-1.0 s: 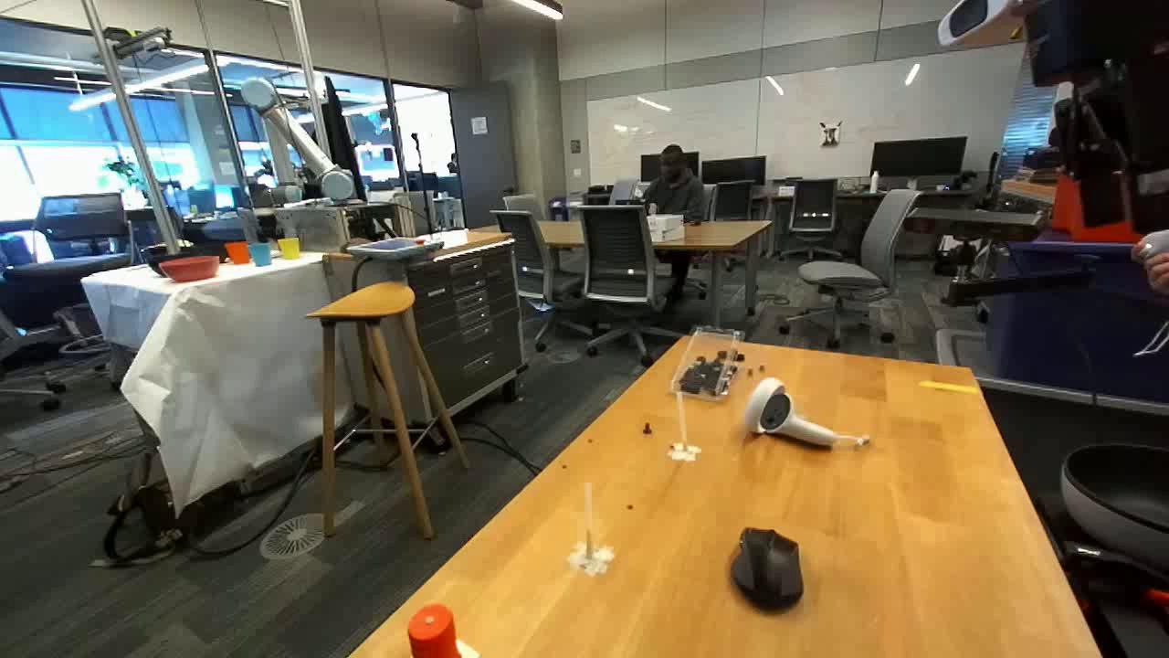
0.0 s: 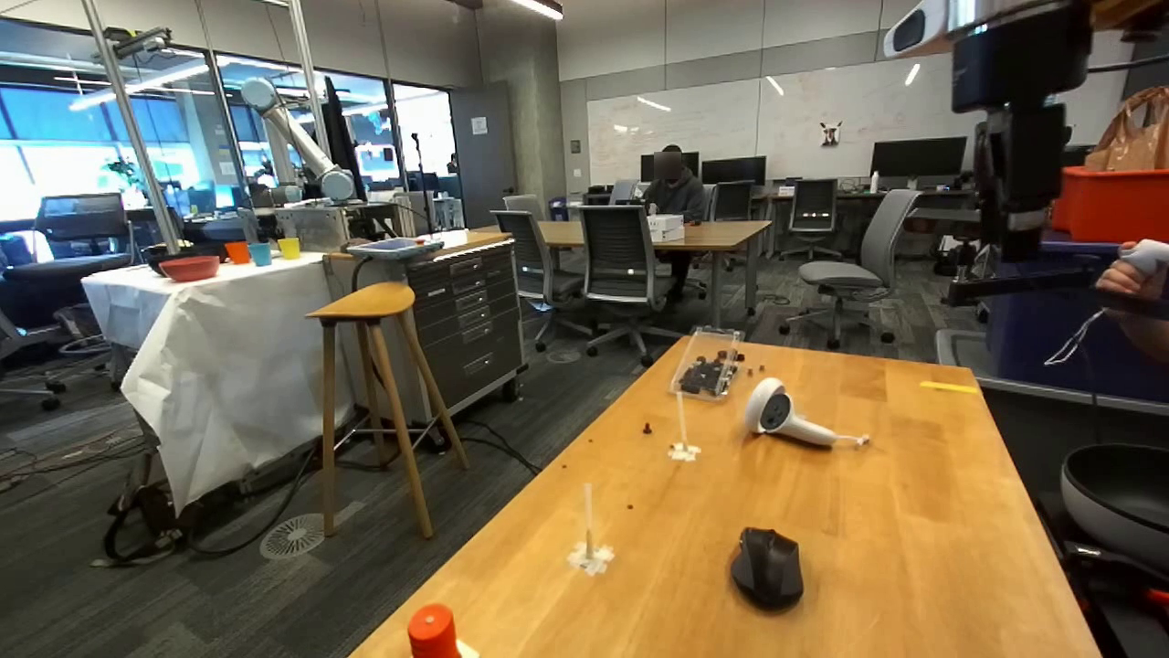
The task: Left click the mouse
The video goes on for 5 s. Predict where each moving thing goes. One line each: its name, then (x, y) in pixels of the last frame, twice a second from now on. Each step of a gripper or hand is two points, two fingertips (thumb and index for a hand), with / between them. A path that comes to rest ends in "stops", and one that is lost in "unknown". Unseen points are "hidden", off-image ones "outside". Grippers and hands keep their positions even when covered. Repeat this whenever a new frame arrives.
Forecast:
human hand: (1129, 249)/(1114, 265) (1074, 290)/(1061, 303) (1064, 316)/(1050, 324) (1058, 340)/(1041, 344) (1052, 362)/(1034, 363) (1051, 367)/(1033, 368) (1050, 371)/(1032, 373) (1056, 331)/(1039, 332) (1072, 291)/(1054, 300) (1088, 240)/(1074, 256) (1083, 218)/(1078, 250)
gripper: (995, 242)/(1016, 261) (860, 306)/(856, 331) (795, 398)/(791, 407) (767, 461)/(766, 463) (761, 507)/(760, 508) (760, 523)/(760, 524) (760, 528)/(760, 529) (754, 523)/(754, 524) (725, 469)/(724, 470) (721, 381)/(721, 382) (740, 317)/(733, 324)

